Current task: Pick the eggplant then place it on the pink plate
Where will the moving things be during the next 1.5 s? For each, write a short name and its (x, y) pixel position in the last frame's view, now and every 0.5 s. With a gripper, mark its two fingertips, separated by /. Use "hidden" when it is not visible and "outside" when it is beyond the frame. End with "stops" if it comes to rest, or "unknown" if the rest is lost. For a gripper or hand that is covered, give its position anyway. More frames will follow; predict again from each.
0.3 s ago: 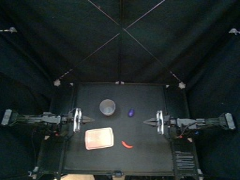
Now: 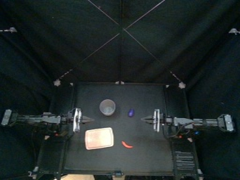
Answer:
right gripper: (141, 119)/(141, 120) (135, 113)/(134, 120) (132, 107)/(130, 117) (128, 106)/(127, 116)

